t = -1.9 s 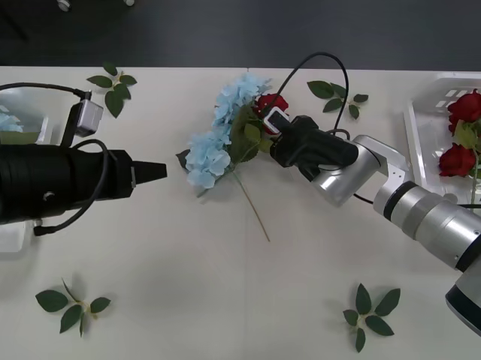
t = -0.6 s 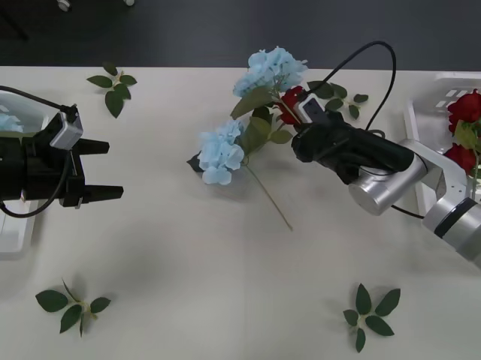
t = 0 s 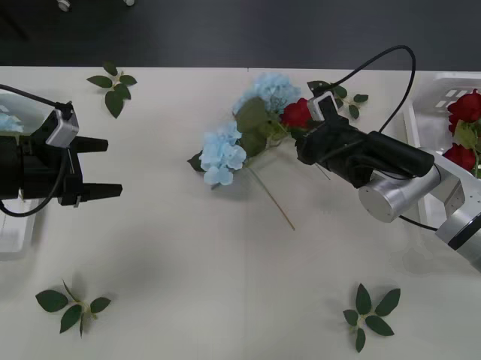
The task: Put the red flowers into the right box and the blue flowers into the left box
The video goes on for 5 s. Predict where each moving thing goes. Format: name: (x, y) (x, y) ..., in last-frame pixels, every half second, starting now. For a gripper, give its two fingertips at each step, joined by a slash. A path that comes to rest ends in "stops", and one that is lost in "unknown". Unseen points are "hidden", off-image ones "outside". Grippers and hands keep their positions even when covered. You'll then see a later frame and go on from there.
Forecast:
blue hydrangea flower: (275, 114) (274, 115) (274, 115) (274, 115) (274, 115) (274, 115) (274, 115) (272, 112) (271, 87) (287, 55) (292, 29)
robot's left gripper: (119, 186)/(107, 147) (125, 176)/(111, 137) (130, 177)/(116, 138) (130, 177)/(116, 138) (130, 176)/(116, 137) (131, 176)/(117, 136) (101, 170)/(87, 129) stops
robot's right gripper: (293, 130)/(305, 123) (293, 133)/(308, 123) (304, 155)/(319, 147) (309, 164)/(323, 155) (292, 153)/(307, 143) (279, 151)/(292, 141) (284, 151)/(295, 143) (290, 146)/(290, 146) (284, 123)/(284, 123) (311, 100)/(311, 100) (296, 75)/(296, 75)

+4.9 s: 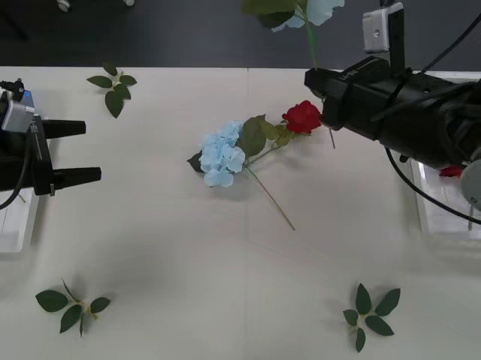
blue hydrangea flower: (304, 30) (248, 26) (159, 60) (127, 60) (118, 60) (109, 69) (104, 74) (104, 75) (101, 75) (100, 76) (79, 76)
robot's left gripper: (98, 170)/(85, 129) (98, 174)/(86, 133) (106, 192)/(102, 147) (116, 203)/(121, 168) (147, 207)/(154, 177) (163, 209)/(170, 177) (167, 192)/(176, 159) (170, 181)/(172, 174) (175, 179)/(175, 179) (175, 179)/(175, 179) (167, 182)/(167, 181)
robot's right gripper: (308, 74)/(308, 74) (239, 85)/(239, 85) (184, 121)/(184, 121) (154, 123)/(154, 123) (148, 125)/(148, 124) (138, 128)/(138, 128) (135, 137)/(135, 137) (135, 137)/(135, 137) (136, 138)/(136, 138) (118, 141)/(149, 111) (184, 137)/(215, 108)

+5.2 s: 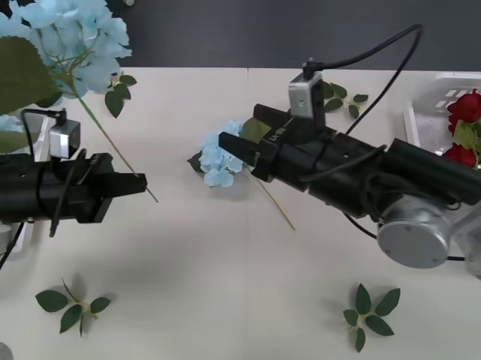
blue hydrangea flower: (66, 76) (4, 79) hidden hidden hidden hidden hidden (2, 135) stops
robot's left gripper: (144, 183)/(144, 182) (52, 171)/(52, 171) outside outside outside outside outside outside outside outside (6, 183)/(19, 147)
robot's right gripper: (221, 134)/(251, 110) (274, 132)/(301, 119) (282, 111)/(312, 126) (268, 102)/(300, 129) (284, 117)/(313, 144) (281, 116)/(306, 142) (273, 128)/(296, 154) (255, 140)/(277, 164) (252, 155)/(274, 179) (255, 159)/(271, 175) (263, 169)/(263, 169)

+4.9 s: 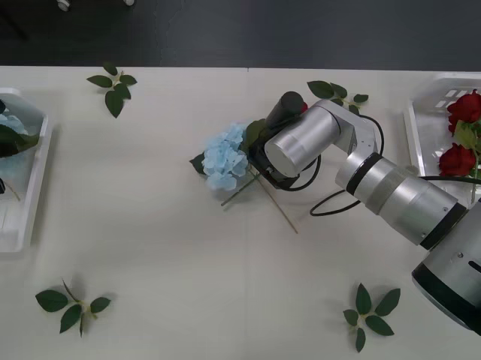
red rose: (278, 146) (291, 111) (327, 74) (398, 50) (473, 64) hidden hidden (479, 131) hidden hidden hidden
robot's left gripper: (2, 183)/(15, 148) (31, 186)/(42, 145) (48, 190)/(57, 149) (48, 190)/(57, 149) (48, 189)/(57, 148) (48, 189)/(57, 148) (48, 189)/(57, 148) (46, 187)/(51, 144) (48, 189)/(52, 139) stops
robot's right gripper: (263, 169)/(263, 170) (273, 141)/(273, 141) (305, 109)/(305, 109) (389, 68)/(389, 68) outside outside outside outside outside outside (358, 141)/(396, 136)

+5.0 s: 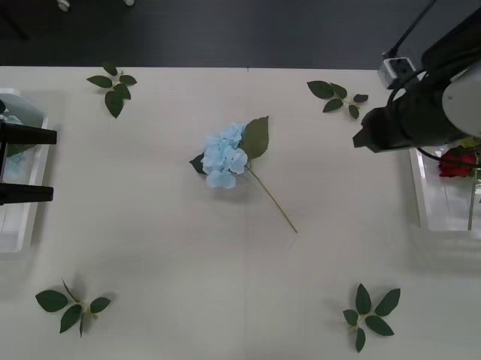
robot's right gripper: (358, 141)/(396, 136) (281, 163)/(317, 158) (261, 184)/(293, 176) (259, 191)/(285, 176) (249, 190)/(273, 175) (246, 185)/(270, 169) (255, 189)/(278, 173) (253, 191)/(276, 175) (249, 194)/(272, 178) (255, 191)/(269, 180) (258, 189)/(267, 181)

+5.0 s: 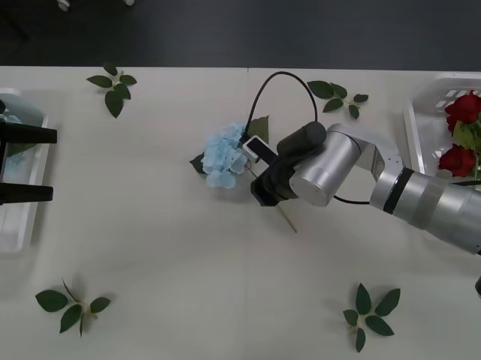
blue hydrangea flower: (239, 166) (239, 166) (238, 166) (238, 159) (240, 142) (235, 91) (212, 63) (165, 79) (116, 90) (69, 85) (52, 90)
robot's left gripper: (50, 190)/(54, 139) (50, 190)/(54, 139) (50, 190)/(54, 139) (50, 190)/(54, 139) (50, 190)/(54, 139) (50, 190)/(54, 139) (50, 190)/(54, 139) (56, 197)/(60, 148) (61, 209)/(70, 163) (79, 223)/(95, 185) (101, 220)/(117, 182)
robot's right gripper: (258, 189)/(267, 181) (253, 190)/(261, 183) (251, 187)/(258, 179) (254, 178)/(254, 178) (258, 156)/(259, 156) (265, 106)/(265, 106) (262, 84)/(262, 84) (215, 137)/(215, 137) (154, 126)/(154, 126) (115, 120)/(115, 120) (97, 126)/(97, 125)

